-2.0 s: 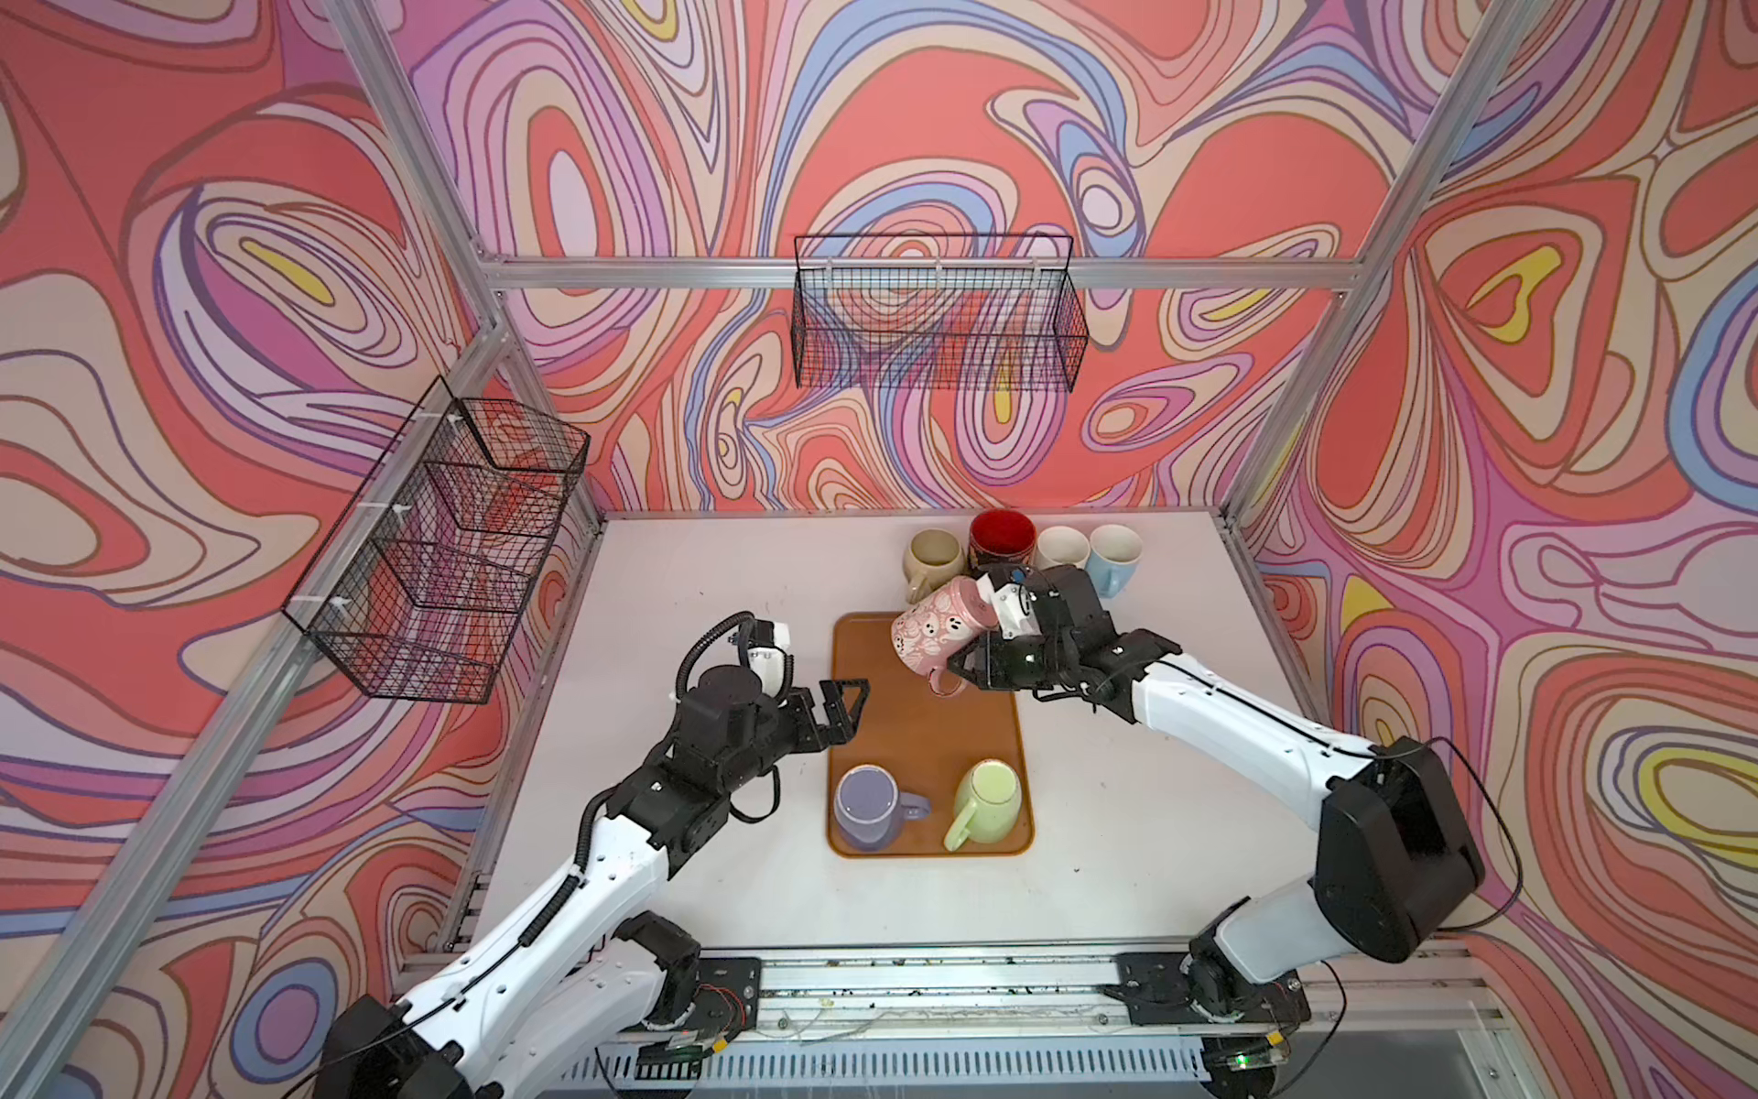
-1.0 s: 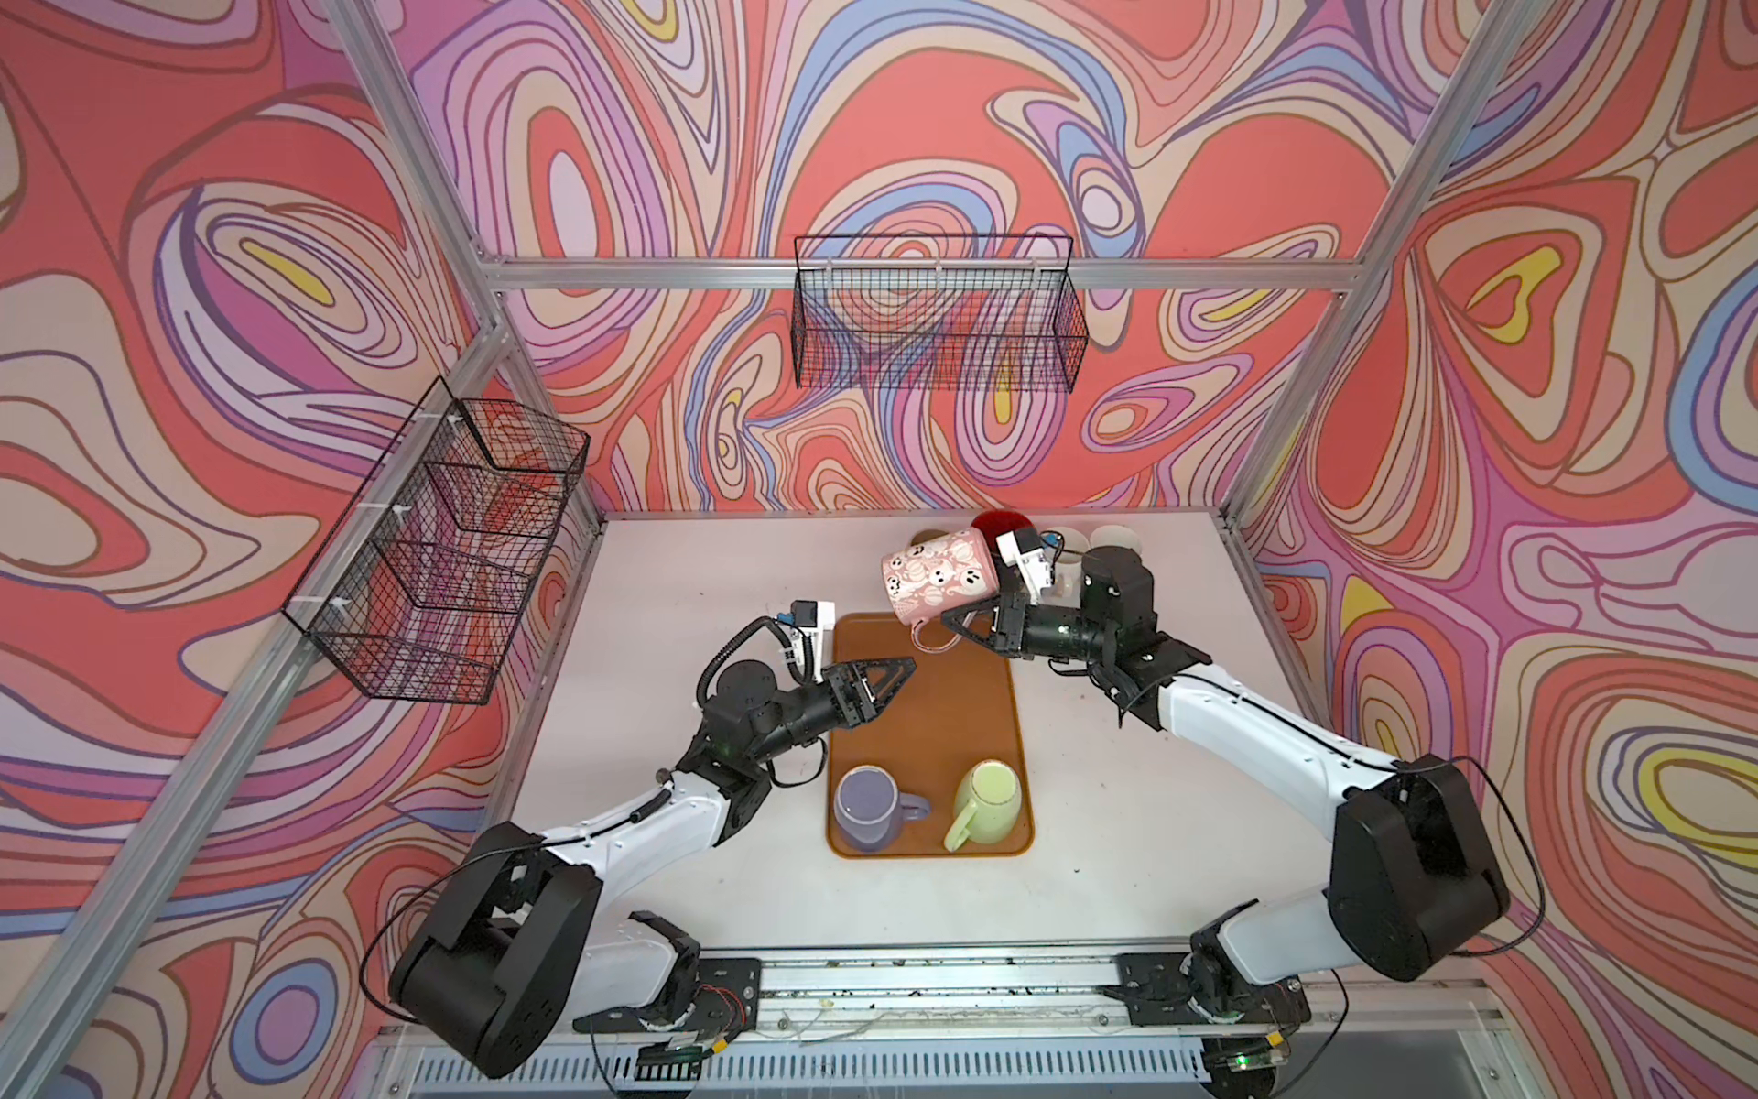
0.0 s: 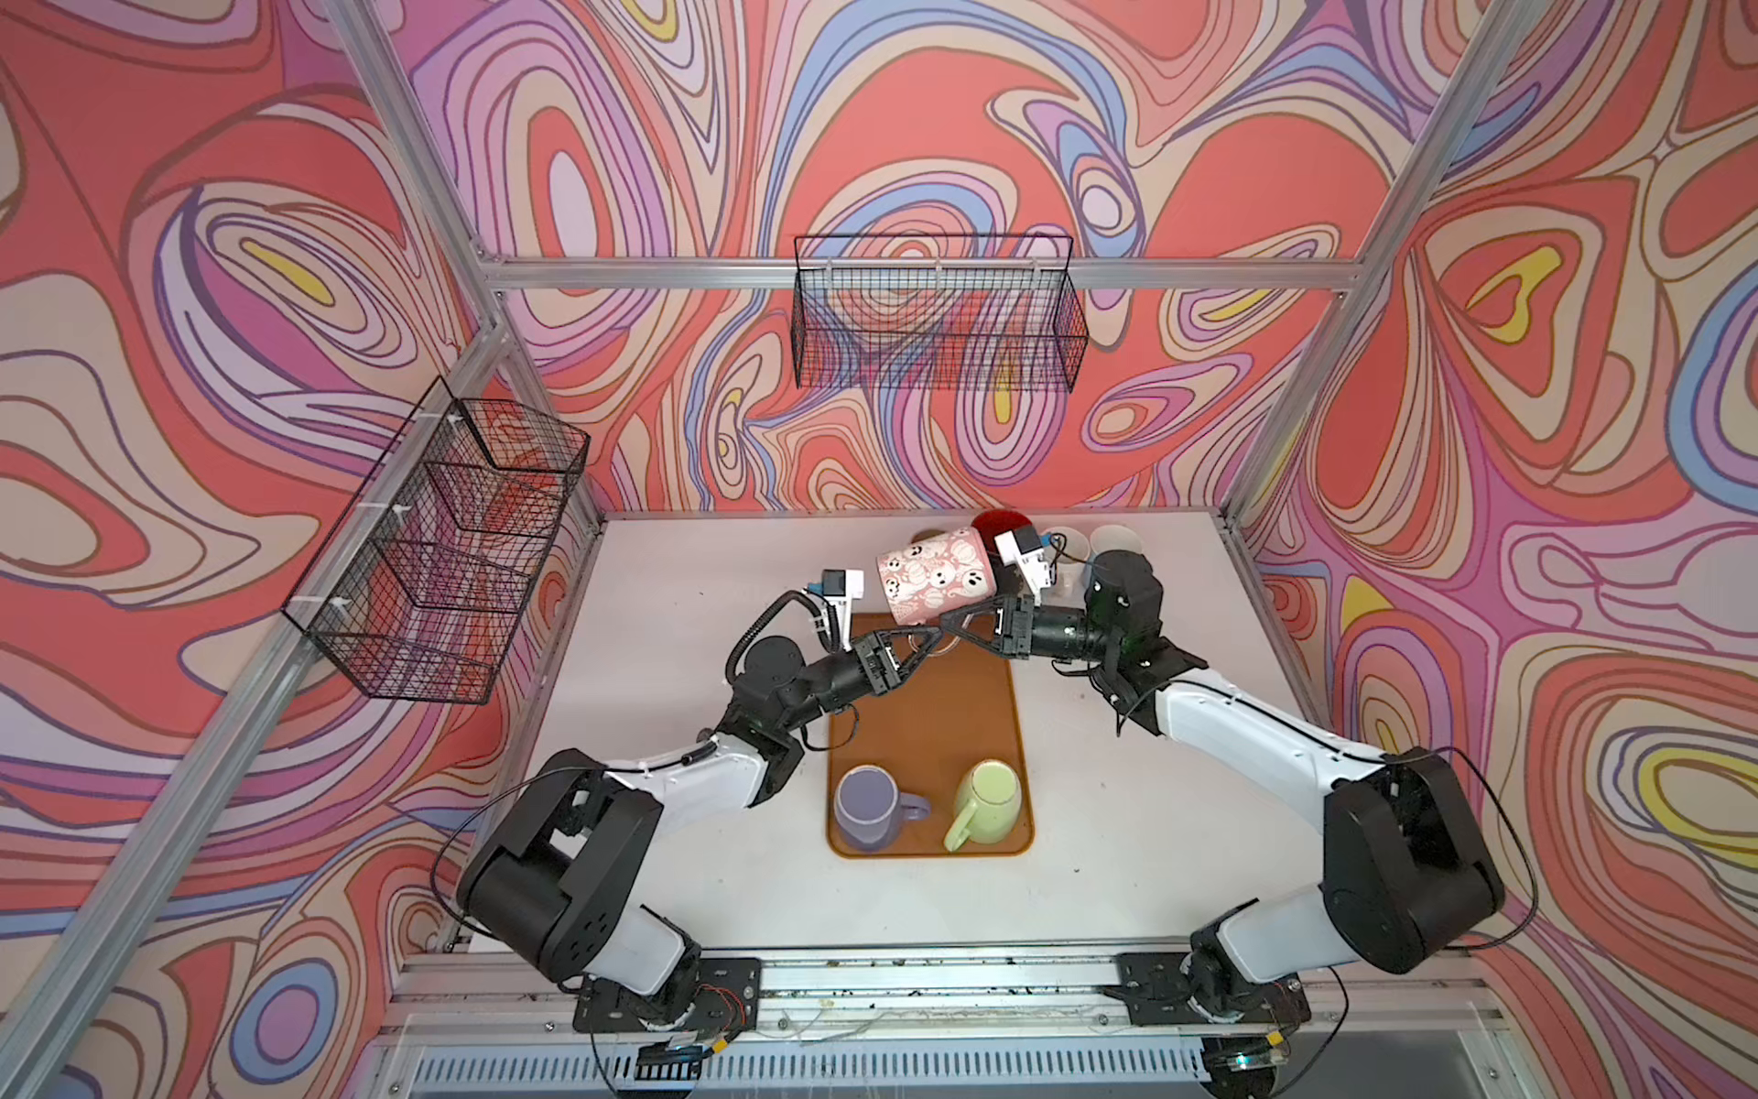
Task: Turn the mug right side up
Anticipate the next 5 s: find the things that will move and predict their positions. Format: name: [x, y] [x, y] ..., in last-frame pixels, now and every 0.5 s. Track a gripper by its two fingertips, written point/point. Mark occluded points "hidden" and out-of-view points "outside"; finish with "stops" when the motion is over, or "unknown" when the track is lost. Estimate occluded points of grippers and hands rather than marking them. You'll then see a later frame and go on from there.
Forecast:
pink patterned mug: [937, 577] [942, 574] [923, 591] [877, 620] [863, 602] [856, 571] [856, 548] [867, 553] stops
robot's left gripper: [936, 634]/[941, 633] [939, 629]/[942, 629] [917, 639]/[923, 638] [867, 656]/[875, 652] [847, 602]/[857, 599] [842, 588]/[852, 586] [852, 561]/[862, 561] [858, 571]/[868, 572] [866, 577]/[876, 579] [868, 570]/[890, 575] [847, 554]/[890, 565]
robot's right gripper: [940, 620]/[941, 621] [943, 617]/[944, 618] [939, 633]/[944, 635] [943, 646]/[952, 646] [945, 652]/[955, 651] [949, 652]/[959, 650] [948, 655]/[958, 653] [951, 654]/[961, 652] [952, 655]/[962, 653] [984, 651]/[1001, 650] [1015, 697]/[1042, 696]

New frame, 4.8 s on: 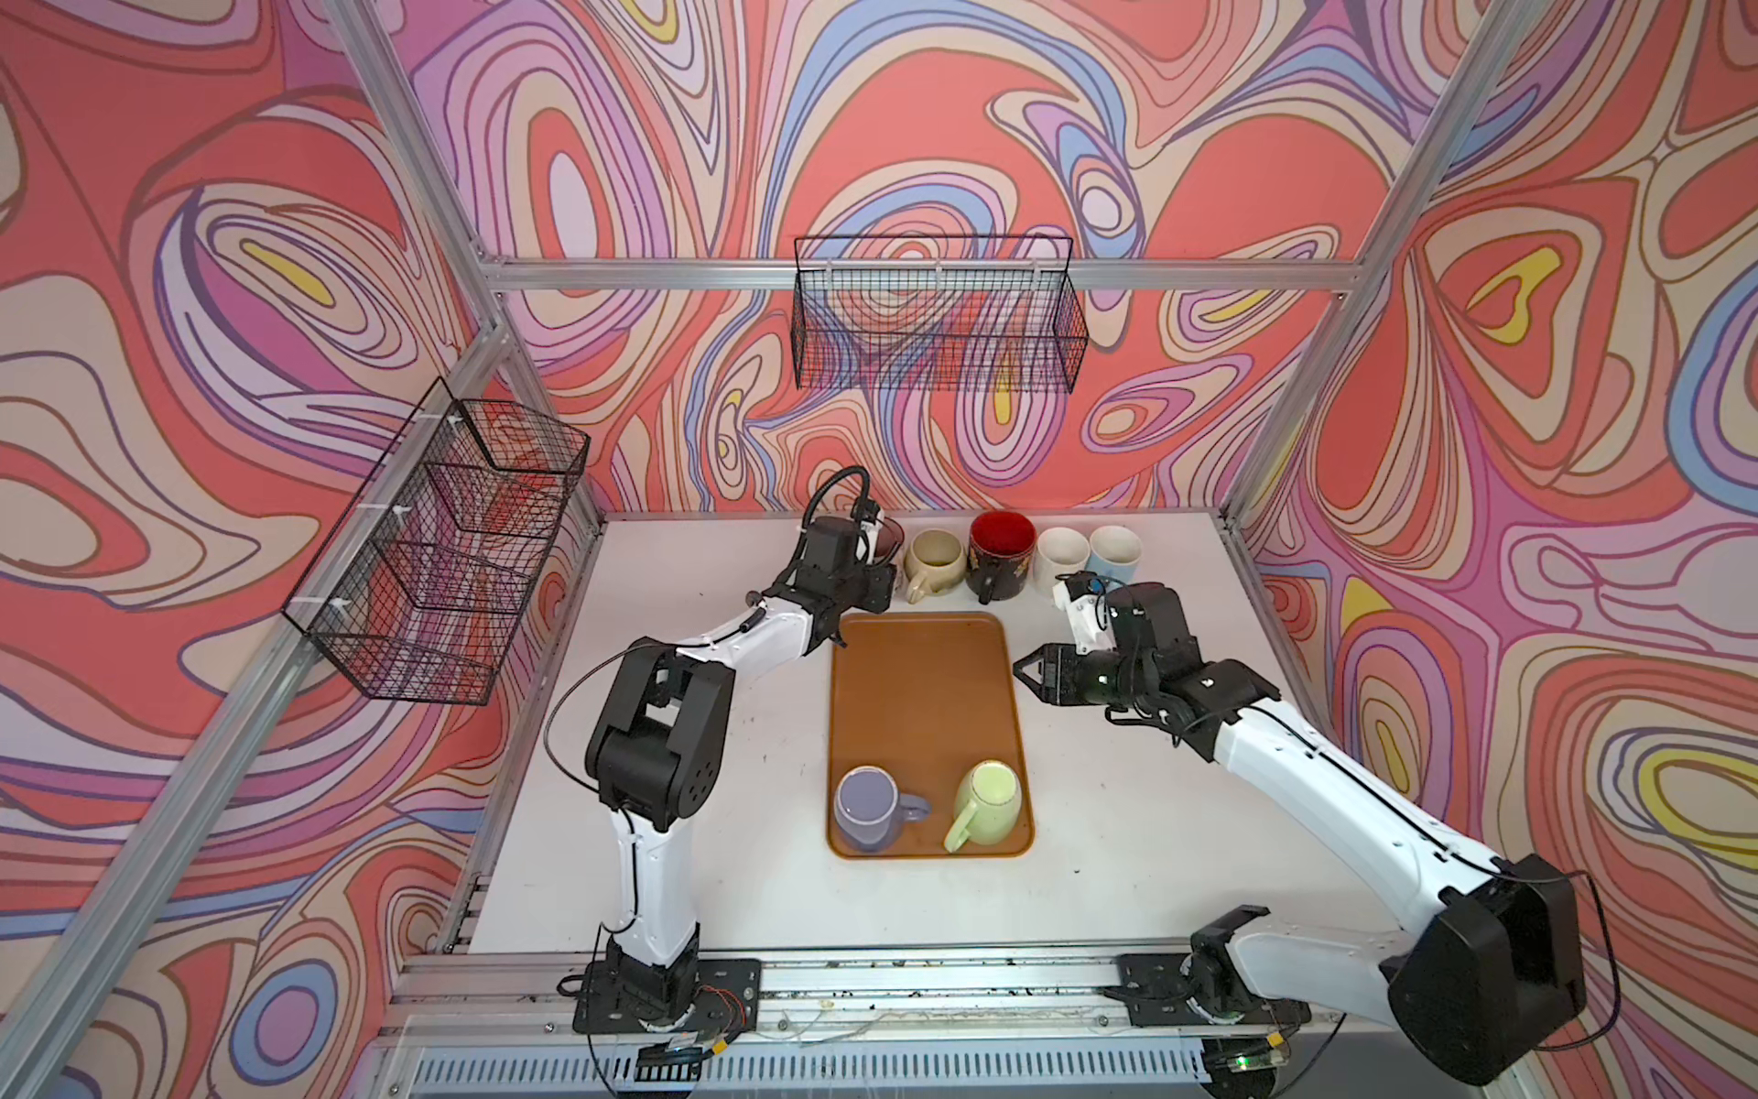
light green mug: [986, 802] [985, 802] [983, 800] [978, 786] [976, 767] [981, 725] [976, 711] [978, 704] [975, 700] stops
robot's left gripper: [862, 561]/[896, 571] [824, 533]/[874, 537] [805, 595]/[857, 596] [786, 648]/[838, 651] [788, 657]/[839, 660] [799, 666]/[838, 669] [881, 707]/[883, 707] [938, 707]/[940, 707] [963, 740]/[964, 740] [937, 702]/[938, 702] [934, 719]/[935, 719]
robot's right gripper: [1014, 668]/[1036, 668] [999, 753]/[1030, 749] [979, 794]/[1016, 788] [975, 802]/[1018, 799] [974, 787]/[1010, 783] [980, 746]/[1015, 741] [983, 733]/[1002, 730] [1003, 724]/[1015, 724] [1006, 716]/[1016, 717] stops

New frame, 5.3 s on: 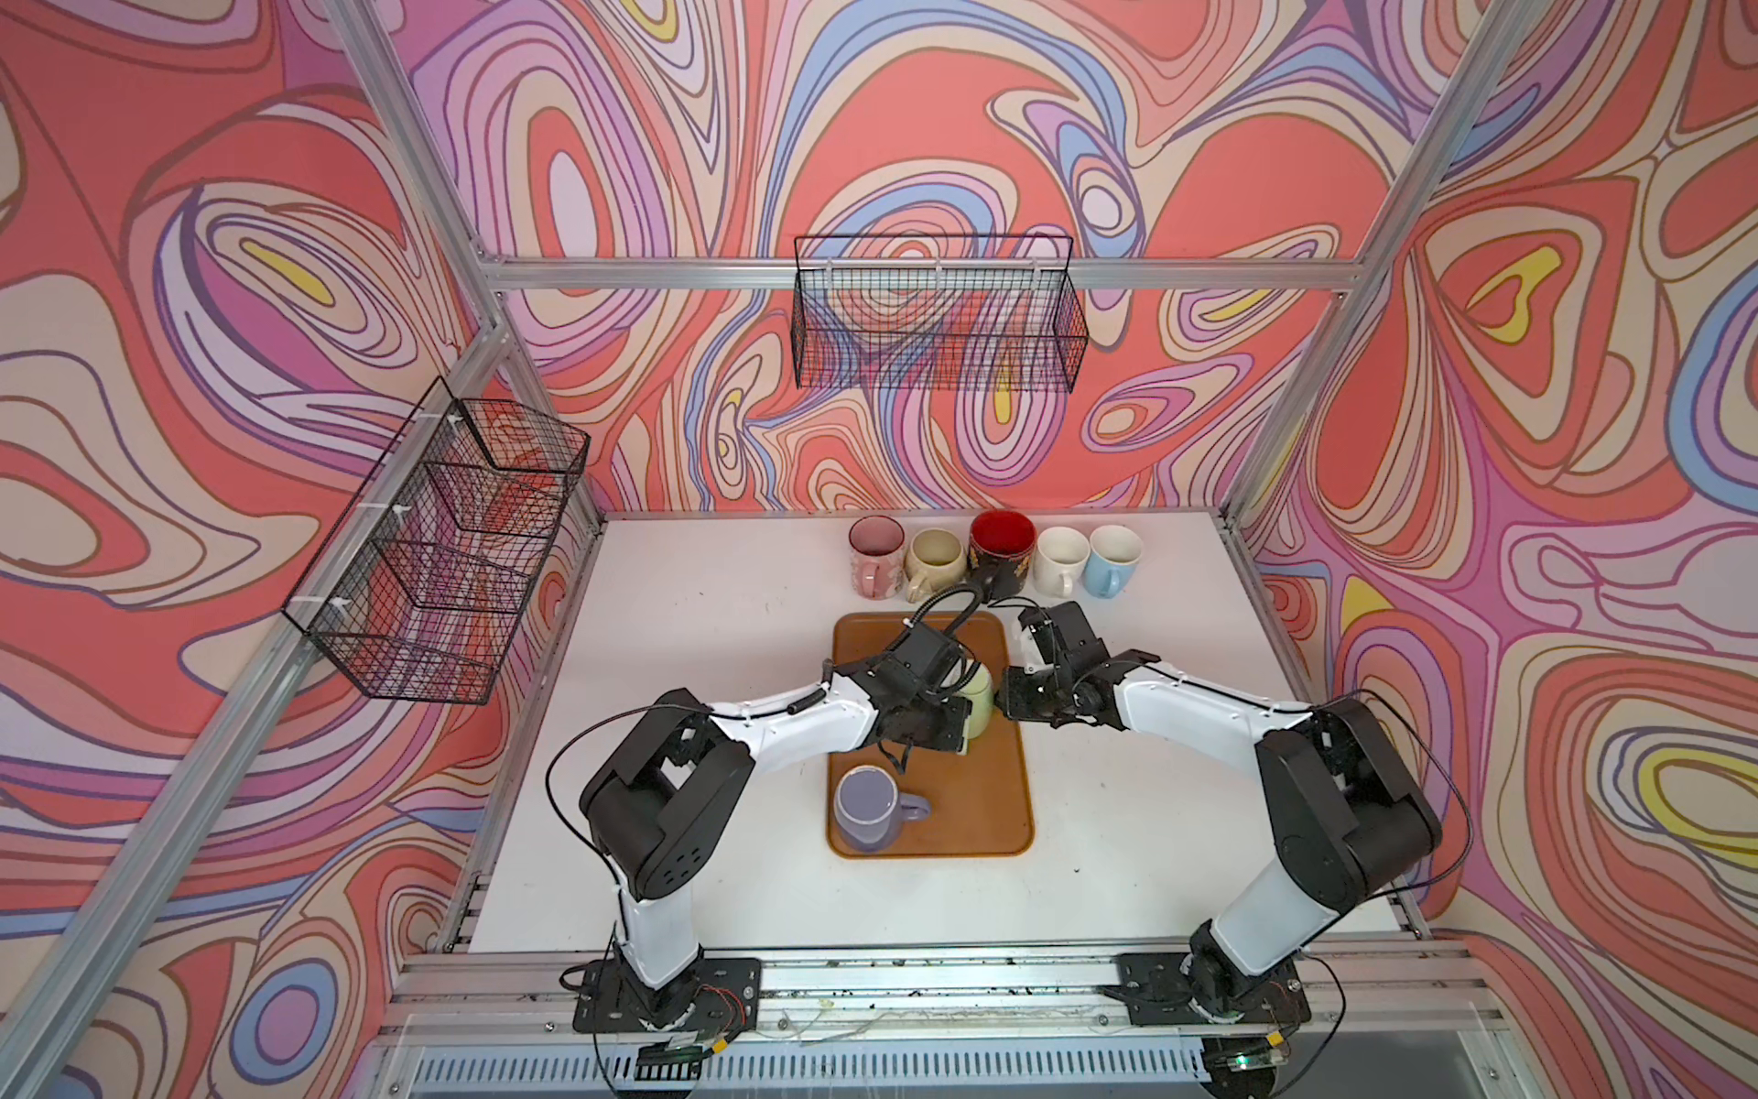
light green mug: [964, 701] [964, 704] [963, 706] [961, 703] [961, 700] [959, 690] [959, 654] [940, 634] [921, 622] stops
robot's left gripper: [958, 731]/[960, 732] [969, 728]/[970, 728] [912, 691]/[943, 699] [820, 671]/[895, 686] [791, 672]/[868, 682] [795, 687]/[869, 695] [815, 699]/[862, 697] [885, 711]/[902, 711] [909, 687]/[922, 691] [918, 666]/[926, 670] [922, 665]/[925, 666]
robot's right gripper: [996, 700]/[1006, 700] [992, 685]/[1010, 686] [972, 703]/[1002, 698] [964, 717]/[990, 710] [972, 719]/[976, 718] [973, 715]/[978, 714] [977, 684]/[981, 683] [953, 667]/[956, 667] [938, 658]/[939, 658] stops

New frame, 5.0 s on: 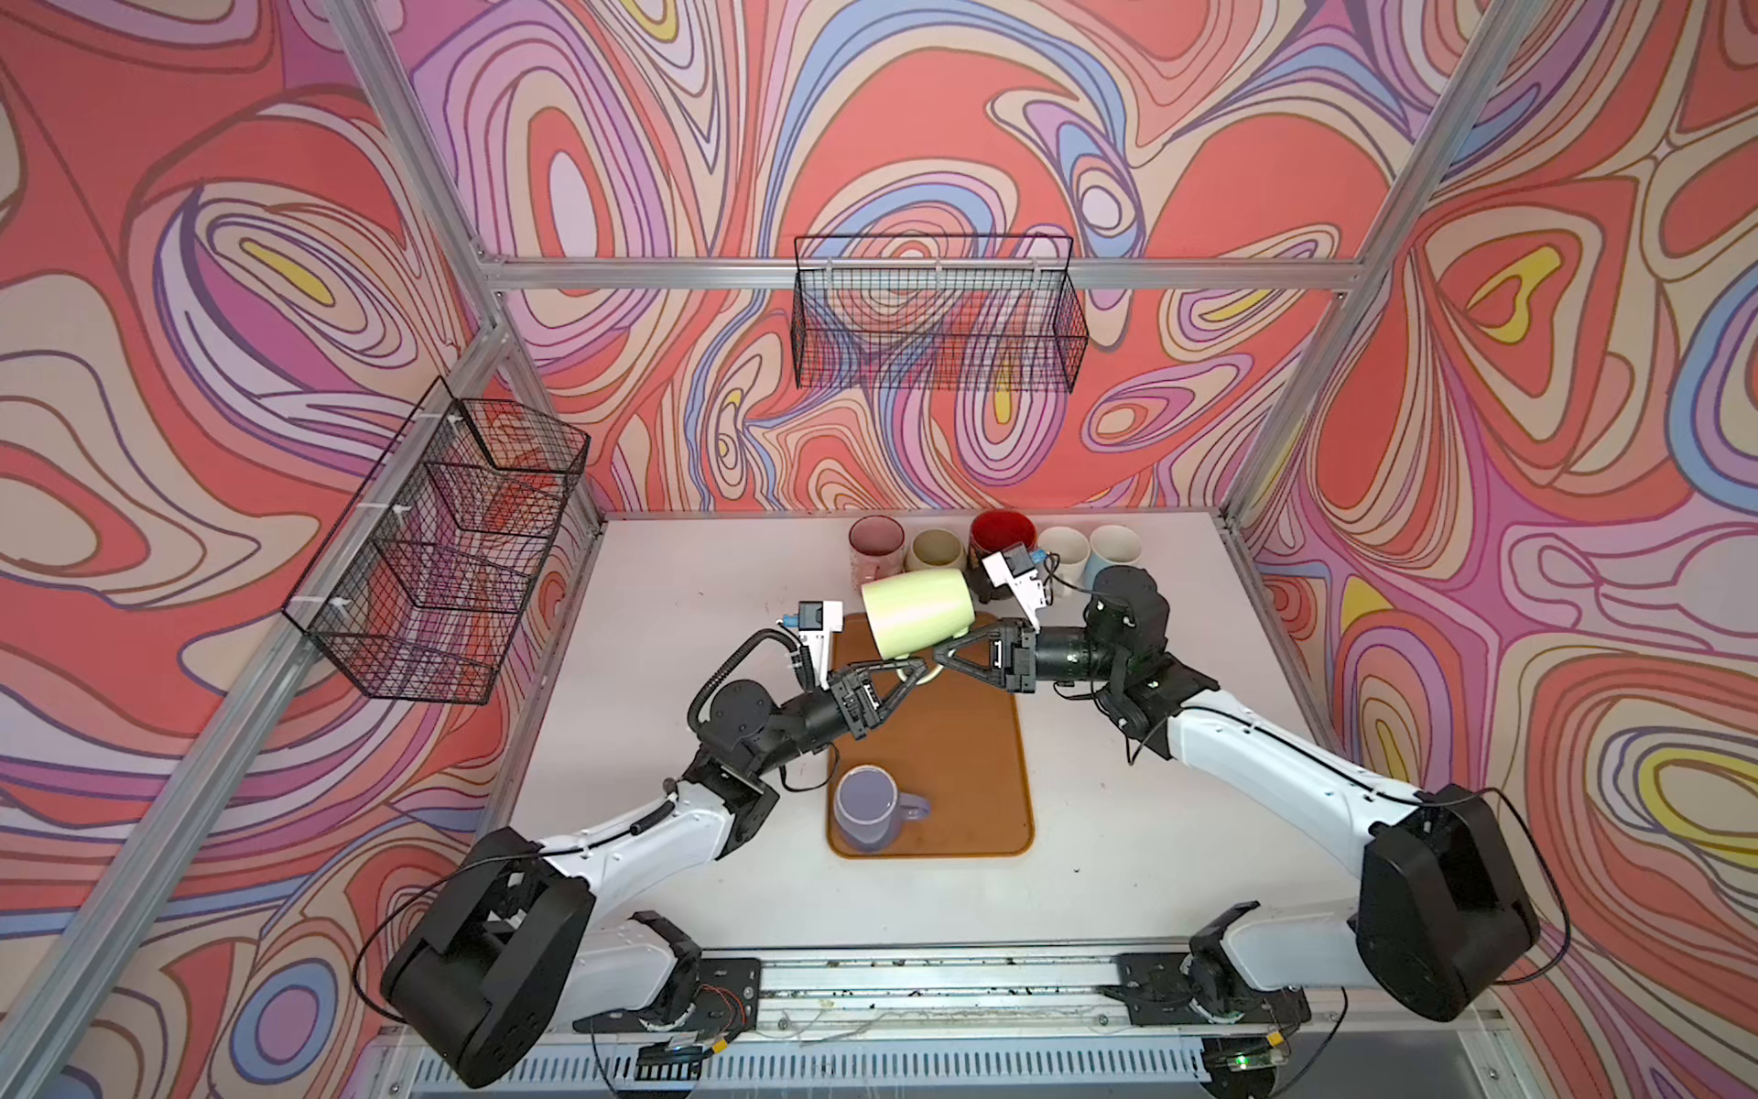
light green mug: [918, 613] [918, 613] [854, 621] [808, 569] [802, 555] [803, 545] [811, 553] [817, 564] stops
robot's left gripper: [922, 664]/[924, 665] [919, 662]/[921, 663] [864, 665]/[869, 663] [813, 610]/[820, 607] [800, 598]/[809, 598] [792, 575]/[801, 576] [803, 575]/[811, 576] [809, 590]/[817, 591] [807, 589]/[825, 591] [795, 582]/[829, 584] [790, 605]/[830, 605]
robot's right gripper: [932, 655]/[932, 654] [930, 665]/[931, 661] [937, 675]/[944, 670] [945, 688]/[967, 678] [970, 675]/[1012, 667] [979, 674]/[1025, 669] [978, 682]/[1026, 678] [979, 682]/[1027, 679] [979, 684]/[1027, 680] [968, 688]/[1006, 679] [922, 740]/[953, 716]

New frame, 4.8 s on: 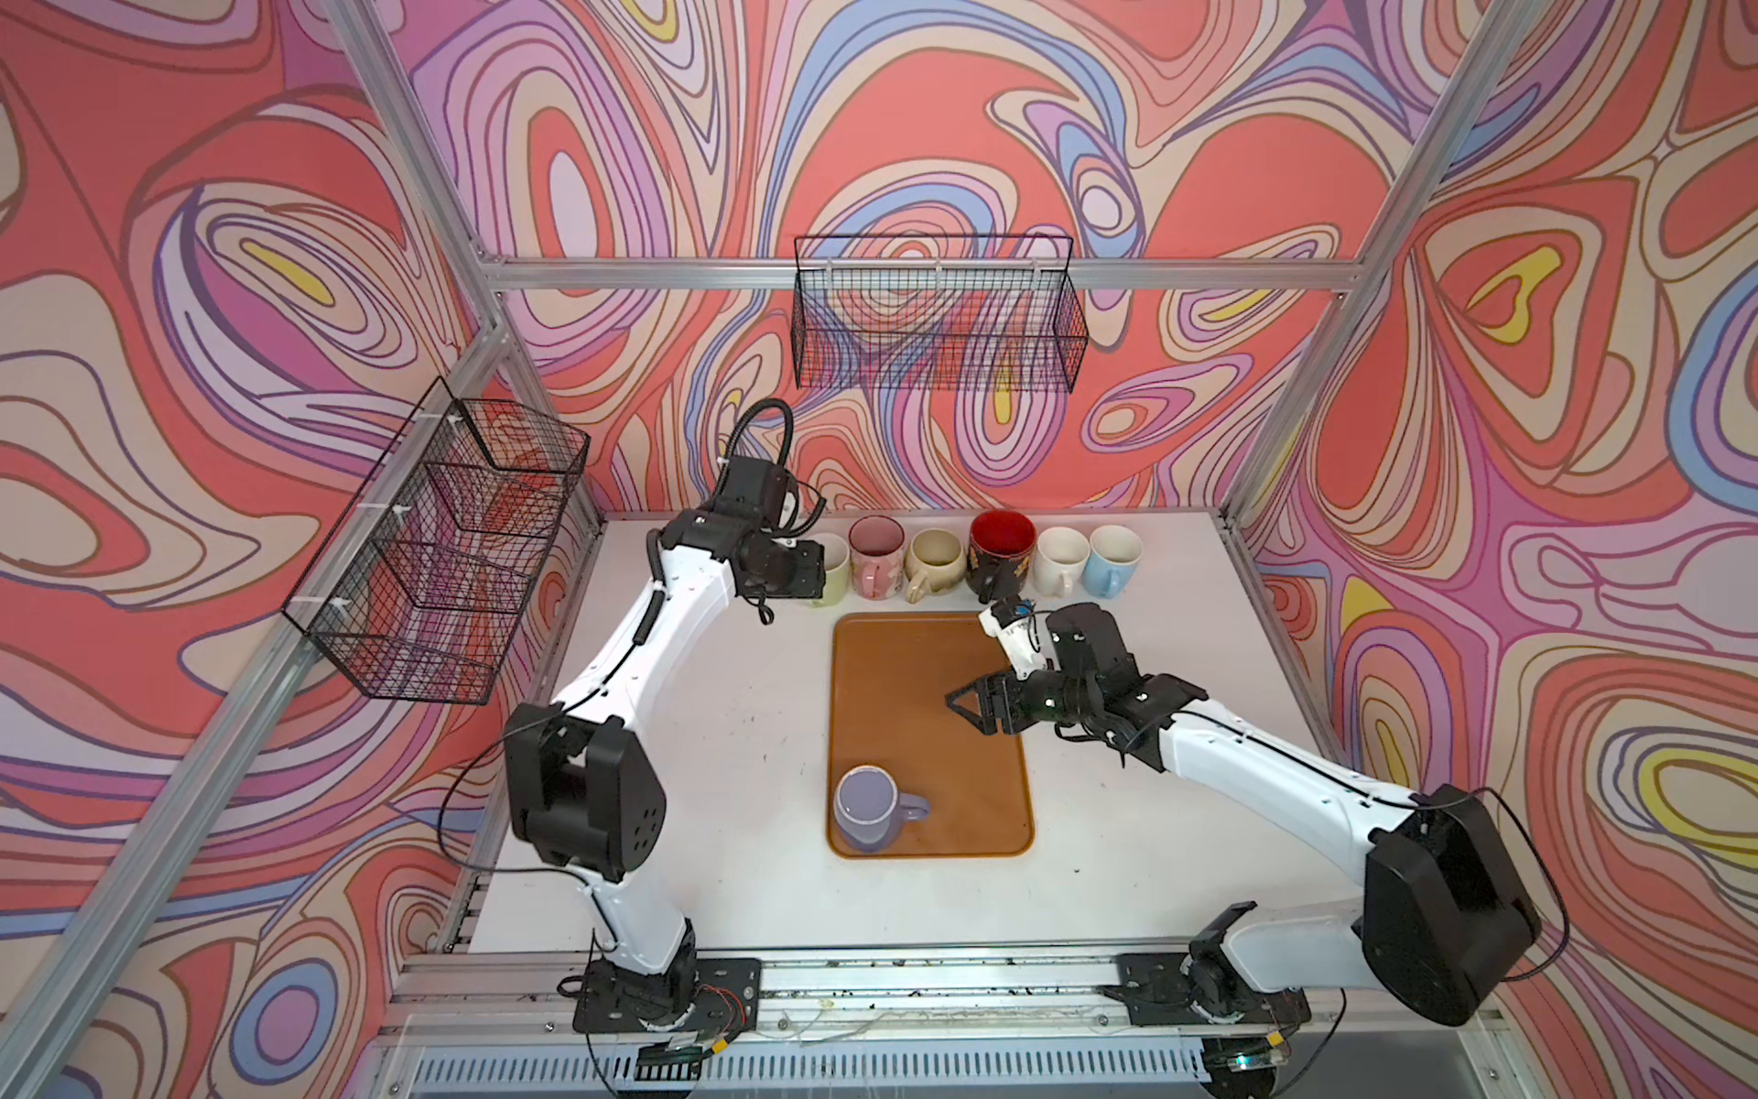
purple mug: [871, 805] [871, 805] [871, 805] [871, 805] [869, 807] [863, 804] [871, 792] [896, 763] [935, 689] [958, 620] [963, 585]
robot's left gripper: [787, 579]/[826, 579] [787, 640]/[831, 641] [751, 678]/[802, 683] [738, 697]/[789, 703] [735, 695]/[787, 700] [735, 695]/[788, 700] [737, 695]/[790, 700] [744, 689]/[796, 692] [783, 683]/[828, 680] [861, 669]/[885, 669] [908, 645]/[922, 647]
robot's right gripper: [946, 702]/[980, 687] [925, 792]/[950, 760] [923, 824]/[941, 785] [903, 825]/[915, 792] [901, 828]/[907, 804] [901, 822]/[902, 815] [898, 822]/[900, 815] [930, 788]/[933, 783] [953, 726]/[956, 724] [971, 653]/[973, 653] [964, 626]/[964, 626]

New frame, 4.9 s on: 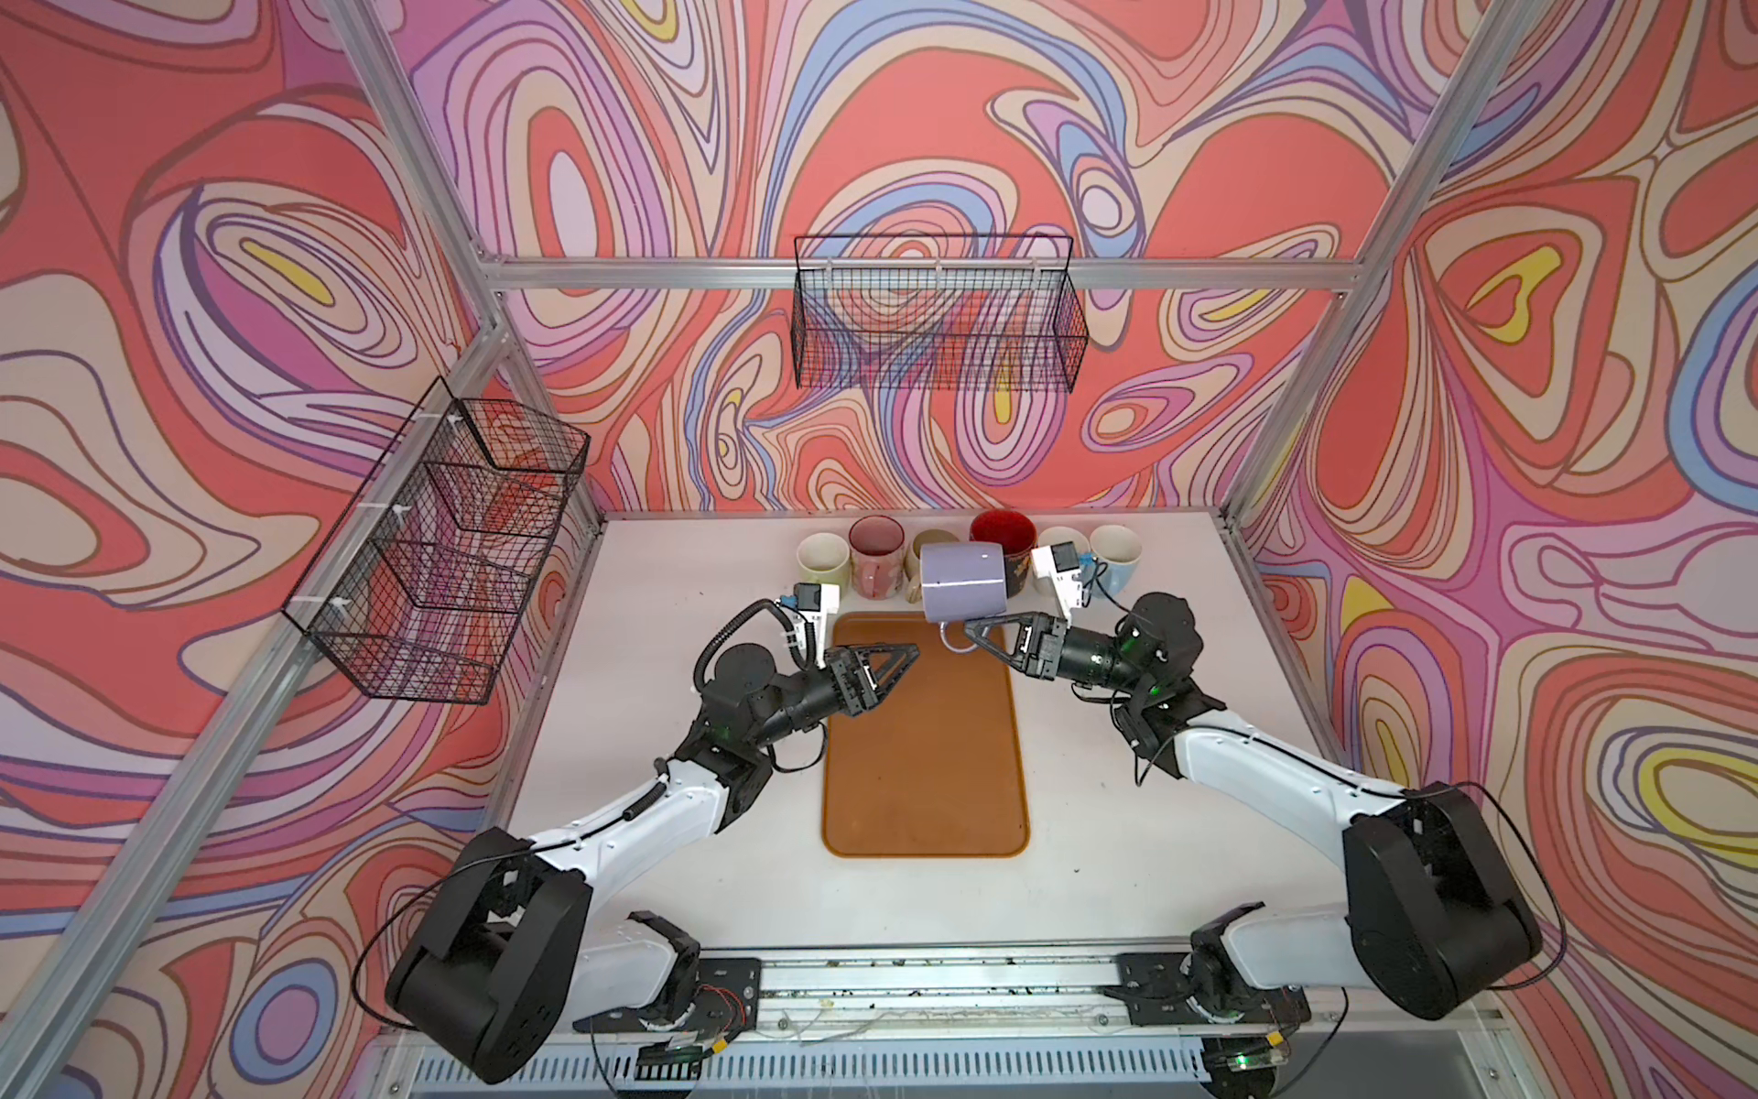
purple mug: [964, 585] [960, 585] [959, 584] [958, 584] [941, 591] [850, 595] [787, 596] [748, 594] [753, 573] [764, 569] hidden
robot's left gripper: [903, 650]/[917, 651] [930, 630]/[941, 632] [947, 628]/[952, 630] [955, 626]/[956, 626] [938, 639]/[942, 639] [852, 638]/[856, 635] [755, 609]/[763, 605] [737, 622]/[746, 620] [742, 591]/[750, 591] [760, 588]/[768, 589] [759, 596]/[767, 597]
robot's right gripper: [965, 626]/[965, 626] [960, 627]/[960, 627] [959, 625]/[959, 625] [959, 621]/[959, 621] [955, 637]/[955, 636] [961, 661]/[966, 659] [967, 684]/[978, 678] [966, 700]/[980, 695] stops

